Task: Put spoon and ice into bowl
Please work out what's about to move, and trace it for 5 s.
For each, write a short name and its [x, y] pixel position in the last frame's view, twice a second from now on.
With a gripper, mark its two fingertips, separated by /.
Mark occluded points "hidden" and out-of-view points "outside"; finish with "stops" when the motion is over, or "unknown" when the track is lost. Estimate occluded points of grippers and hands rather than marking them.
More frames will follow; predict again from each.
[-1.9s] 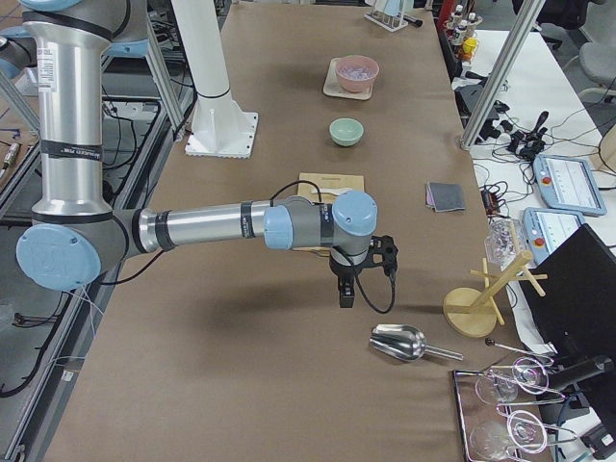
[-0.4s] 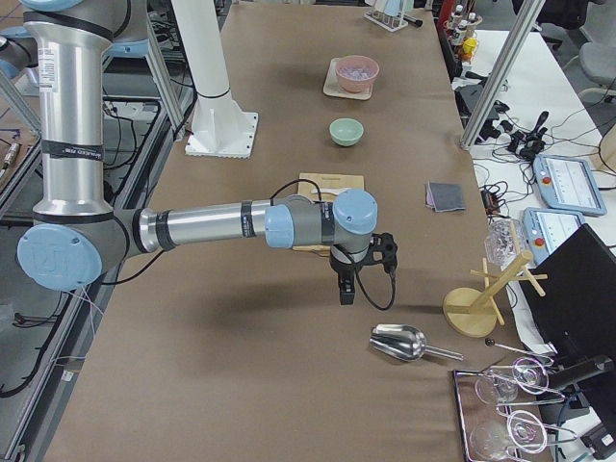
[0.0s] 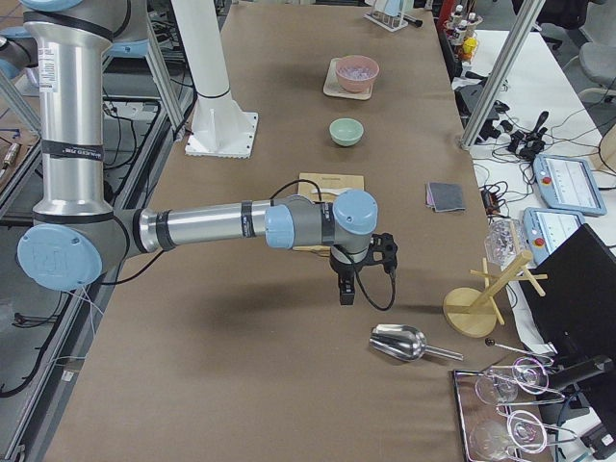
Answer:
robot's left gripper: outside outside outside outside outside outside/[365, 1] [372, 26]/[365, 33] [371, 43]/[368, 52] [365, 56]/[363, 65] [361, 60]/[359, 67] [357, 65]/[356, 71]

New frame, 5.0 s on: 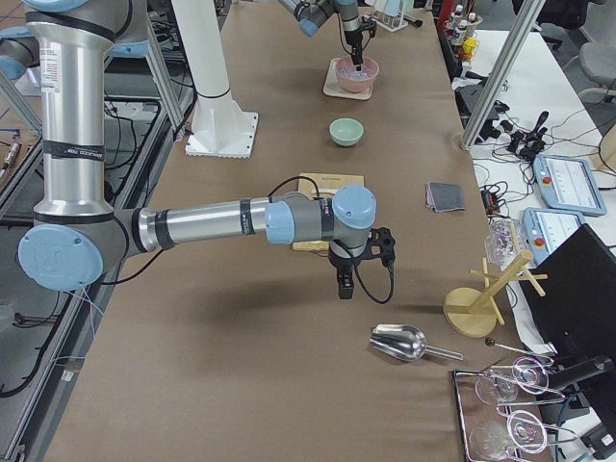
clear ice cube: [359, 73] [359, 73] [359, 73] [359, 73] [359, 73] [360, 72] [361, 71] [362, 70] [367, 68] [373, 65] [380, 62]
robot's left gripper: [357, 65]/[356, 71] [357, 66]/[355, 72] [357, 66]/[356, 73] [358, 68]/[356, 74] [358, 68]/[356, 74] [358, 69]/[357, 75] [358, 70]/[357, 74] [359, 69]/[358, 72] [366, 57]/[365, 60] [375, 54]/[374, 57] [378, 59]/[378, 61]
robot's right gripper: [339, 262]/[343, 293] [339, 261]/[342, 293] [339, 261]/[343, 292] [339, 260]/[343, 291] [339, 259]/[343, 290] [339, 257]/[343, 289] [339, 256]/[343, 288] [340, 255]/[344, 286] [343, 242]/[351, 272] [346, 223]/[354, 250] [350, 184]/[352, 209]

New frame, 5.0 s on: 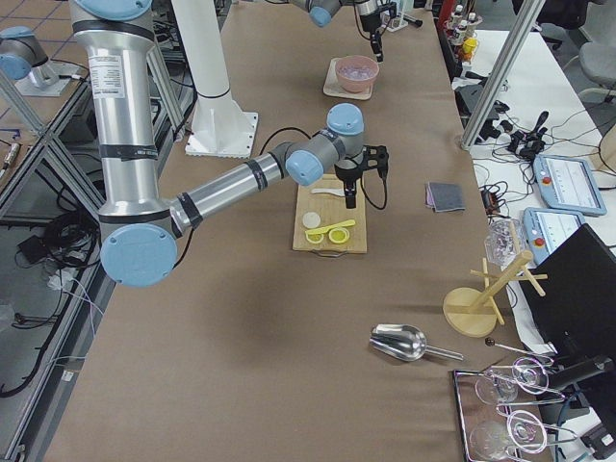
white spoon: [329, 192] [329, 192] [329, 192] [329, 192] [329, 192] [331, 189] [336, 183] [340, 176] [343, 160] [346, 144] [344, 133]
clear ice cube: [380, 62] [375, 79] [369, 96] [365, 111] [365, 114] [366, 115] hidden hidden hidden hidden hidden
robot's left gripper: [378, 60]/[377, 63] [368, 81]/[368, 83] [365, 103]/[365, 105] [363, 109]/[363, 112] [364, 112]/[364, 115] [364, 113]/[364, 115] [358, 118]/[358, 120] [347, 125]/[347, 128] [347, 119]/[346, 127] [367, 80]/[363, 89] [388, 30]/[380, 39]
robot's right gripper: [350, 182]/[351, 207] [342, 168]/[341, 189] [330, 172]/[329, 191] [326, 181]/[326, 197] [329, 184]/[329, 198] [330, 190]/[330, 193] [336, 185]/[336, 189] [341, 176]/[341, 180] [344, 165]/[344, 169] [347, 143]/[346, 146] [344, 125]/[344, 128]

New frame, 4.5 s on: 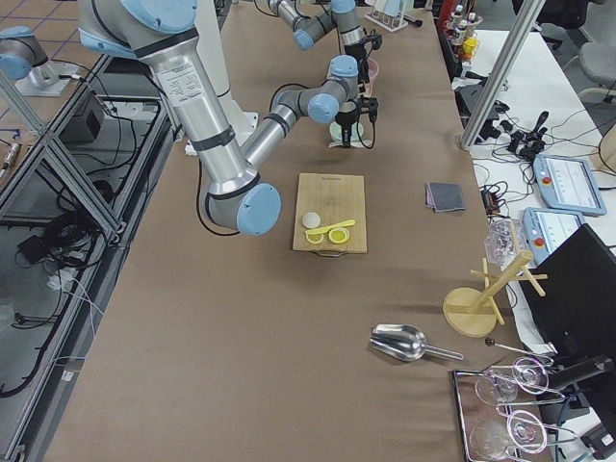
white spoon: [346, 144] [345, 134] [343, 124] [341, 121] [340, 126] [339, 130] hidden hidden hidden [339, 130] [339, 130]
robot's left gripper: [365, 85]/[361, 94] [386, 34]/[379, 43] [394, 2]/[387, 12] outside/[386, 10] outside/[387, 6] outside outside outside outside outside outside
robot's right gripper: [347, 145]/[347, 148] [345, 126]/[344, 129] [343, 118]/[343, 121] [341, 118]/[340, 125] [341, 112]/[340, 127] [342, 146]/[346, 166] [357, 182]/[362, 204] [361, 221]/[363, 244] [360, 241]/[356, 269] [349, 278]/[347, 310] [344, 293]/[342, 327]

